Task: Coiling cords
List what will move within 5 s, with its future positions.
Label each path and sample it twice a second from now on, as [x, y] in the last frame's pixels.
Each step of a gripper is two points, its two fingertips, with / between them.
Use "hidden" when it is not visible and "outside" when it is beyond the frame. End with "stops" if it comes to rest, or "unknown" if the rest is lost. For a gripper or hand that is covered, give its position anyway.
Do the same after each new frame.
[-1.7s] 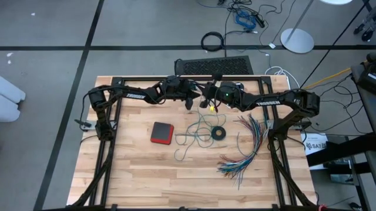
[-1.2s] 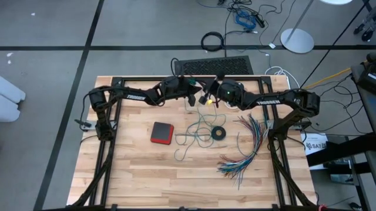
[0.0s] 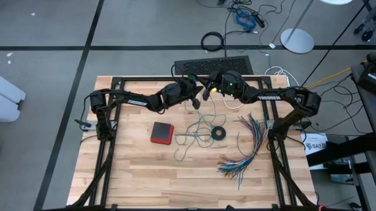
black spool with green wire: [192, 77] [192, 77] [192, 78] [192, 80] [192, 80] [193, 80] [194, 80] [194, 81] [194, 83] [193, 84] [193, 87]
robot's left gripper: [203, 87]/[203, 87] [201, 86]/[201, 86] [198, 86]/[198, 86] [197, 85]/[197, 86] [196, 84]/[198, 87] [197, 86]/[199, 89] [185, 86]/[187, 90] [195, 97]/[195, 101] [202, 99]/[203, 104] [203, 101]/[203, 106] [206, 103]/[206, 107]

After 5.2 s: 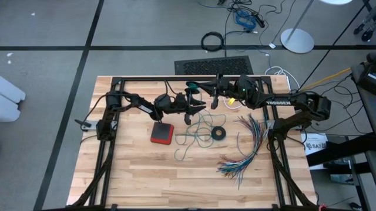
black spool with green wire: [192, 88] [192, 90] [192, 90] [193, 91] [196, 91] [200, 91] [202, 92] [203, 94] [201, 93] [207, 94] [210, 91]
robot's left gripper: [206, 104]/[206, 107] [204, 107]/[204, 109] [204, 105]/[204, 106] [203, 96]/[203, 96] [200, 93]/[200, 93] [199, 93]/[199, 93] [197, 91]/[197, 91] [196, 95]/[196, 95] [194, 96]/[194, 96] [195, 95]/[195, 95] [199, 97]/[199, 97]
robot's right gripper: [198, 84]/[198, 84] [198, 86]/[198, 86] [198, 86]/[198, 86] [197, 87]/[197, 87] [198, 89]/[198, 89] [204, 87]/[204, 87] [209, 89]/[209, 89] [206, 91]/[206, 91] [204, 90]/[204, 90] [210, 91]/[210, 91] [213, 88]/[213, 88]

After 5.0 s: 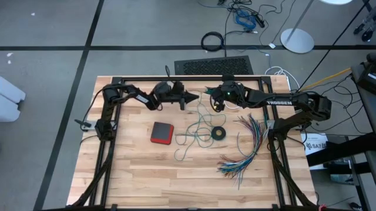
black spool with green wire: [210, 91] [203, 91] [200, 90] [197, 90] [194, 89] [193, 89] [194, 97] [195, 104] [197, 109] [201, 110] [205, 107]
black tape roll: [219, 133] [219, 133] [219, 133] [219, 133] [219, 133] [218, 133] [216, 130] [215, 127] stops
robot's left gripper: [199, 97]/[199, 97] [204, 100]/[204, 100] [205, 99]/[205, 99] [205, 100]/[206, 101] [206, 103]/[207, 105] [202, 103]/[203, 105] [201, 103]/[202, 105] [200, 98]/[201, 100] [201, 103]/[201, 105] [197, 117]/[197, 119] [202, 116]/[201, 118]
robot's right gripper: [213, 88]/[213, 88] [208, 88]/[208, 88] [204, 88]/[204, 88] [200, 87]/[200, 87] [198, 89]/[198, 89] [200, 86]/[200, 86] [199, 98]/[199, 98] [200, 102]/[200, 102] [202, 106]/[202, 106] [206, 106]/[206, 106] [211, 104]/[211, 104]

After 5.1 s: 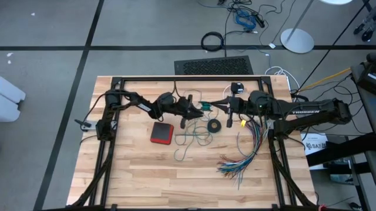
black spool with green wire: [206, 106] [207, 105] [207, 106] [206, 107] [206, 107] [207, 110] [212, 105] [215, 104] [218, 104] [220, 100] [214, 96]
robot's left gripper: [204, 114]/[203, 117] [211, 115]/[210, 118] [210, 114]/[210, 119] [213, 113]/[212, 116] [212, 113]/[212, 113] [208, 103]/[208, 103] [205, 101]/[205, 101] [200, 94]/[200, 94] [202, 93]/[202, 93] [204, 97]/[204, 97] [209, 101]/[209, 101]
robot's right gripper: [211, 103]/[211, 103] [213, 103]/[213, 103] [213, 103]/[213, 103] [213, 103]/[213, 103] [213, 104]/[213, 104] [213, 107]/[213, 107] [220, 100]/[220, 100] [219, 102]/[219, 102] [222, 104]/[222, 104] [224, 98]/[224, 98] [218, 95]/[218, 95]

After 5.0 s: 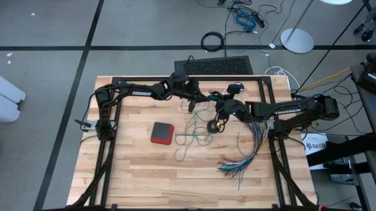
black spool with green wire: [214, 96] [210, 91] [205, 88] [202, 87] [199, 84] [205, 81] stops
robot's left gripper: [209, 101]/[209, 101] [211, 99]/[211, 99] [212, 98]/[213, 98] [208, 98]/[208, 98] [206, 95]/[206, 100] [205, 96]/[205, 102] [205, 98]/[204, 104] [207, 103]/[207, 103] [203, 105]/[200, 109] [212, 112]/[207, 118] [214, 113]/[211, 119]
robot's right gripper: [218, 95]/[218, 95] [215, 90]/[215, 90] [211, 87]/[211, 87] [208, 86]/[208, 86] [205, 84]/[205, 84] [210, 81]/[210, 81] [216, 80]/[216, 80] stops

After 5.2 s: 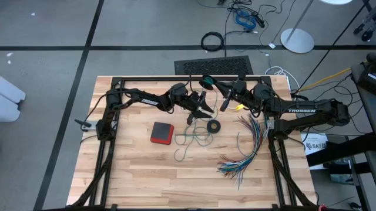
black spool with green wire: [207, 83] [207, 87] [210, 90] [211, 94] [214, 88] [210, 83] [207, 81] [205, 80] [206, 78] stops
robot's left gripper: [214, 113]/[212, 118] [210, 102]/[210, 102] [203, 86]/[203, 86] [200, 81]/[200, 81] [204, 89]/[204, 89] [209, 96]/[209, 96] [212, 91]/[212, 93] [214, 96]/[215, 98] [215, 95]/[216, 97] [216, 98]/[216, 100] [214, 100]/[214, 102]
robot's right gripper: [214, 82]/[214, 82] [214, 86]/[214, 86] [216, 89]/[216, 89] [217, 93]/[217, 93] [218, 87]/[218, 87] [215, 82]/[215, 82] [211, 81]/[211, 81] [211, 80]/[211, 80] [212, 78]/[212, 78] [216, 78]/[216, 78] [215, 76]/[215, 76]

